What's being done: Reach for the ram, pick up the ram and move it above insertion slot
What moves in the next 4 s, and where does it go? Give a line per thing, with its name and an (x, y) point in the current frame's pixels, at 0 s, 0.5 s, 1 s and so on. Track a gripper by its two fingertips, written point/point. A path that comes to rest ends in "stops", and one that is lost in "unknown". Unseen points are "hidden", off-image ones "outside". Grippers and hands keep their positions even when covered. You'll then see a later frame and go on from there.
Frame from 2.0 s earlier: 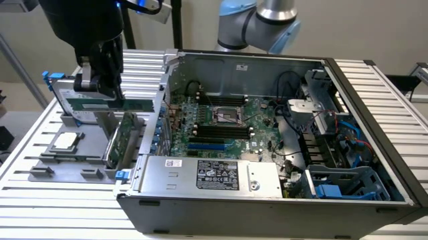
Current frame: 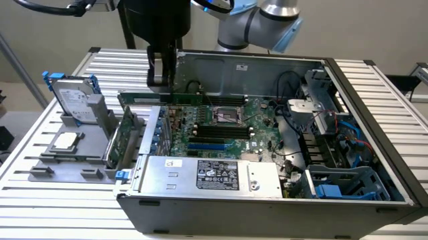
green RAM stick: (160, 99) (169, 95) (178, 91) (187, 89) (197, 89) (203, 89) (209, 89) (214, 89) (219, 90)
gripper: (185, 96)/(185, 98) (193, 93)/(193, 94) (199, 89)/(199, 90) (207, 87)/(207, 88) (217, 87)/(217, 88) (222, 88)/(223, 89) (226, 88)/(227, 89) (231, 88)/(232, 89) (236, 88)/(237, 89)

